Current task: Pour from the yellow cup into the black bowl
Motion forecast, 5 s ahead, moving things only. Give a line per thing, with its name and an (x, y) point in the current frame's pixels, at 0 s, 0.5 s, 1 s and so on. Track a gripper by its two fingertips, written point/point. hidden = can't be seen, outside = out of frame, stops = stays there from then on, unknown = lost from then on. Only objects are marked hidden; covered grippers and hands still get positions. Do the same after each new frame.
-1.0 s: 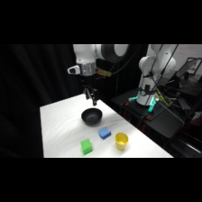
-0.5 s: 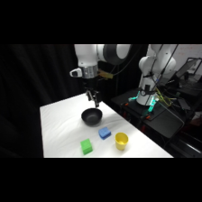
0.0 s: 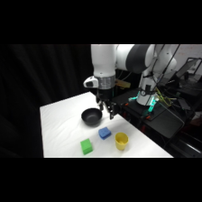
yellow cup: (122, 141) (122, 141) (122, 141) (122, 141) (122, 140) (120, 136) (114, 123) (104, 112) (99, 104) (99, 101) (97, 99)
gripper: (101, 110)/(111, 118) (116, 122)/(130, 132) (125, 134)/(141, 145) (121, 137)/(134, 149) (124, 143)/(128, 146) (125, 141)/(126, 141) (118, 127)/(119, 127) (109, 113)/(109, 113) (100, 97)/(100, 97) (101, 98)/(101, 97) (100, 96)/(100, 95)

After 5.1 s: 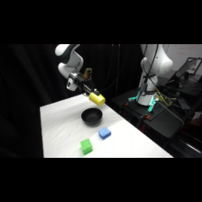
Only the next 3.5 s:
yellow cup: (97, 99) (93, 99) (98, 106) (103, 117) (106, 129) (109, 140) stops
gripper: (99, 96)/(99, 95) (94, 98)/(95, 97) (101, 102)/(101, 102) (116, 122)/(116, 122) (117, 131)/(118, 132) (114, 144)/(114, 144) (114, 146)/(114, 146) (111, 136)/(120, 145)

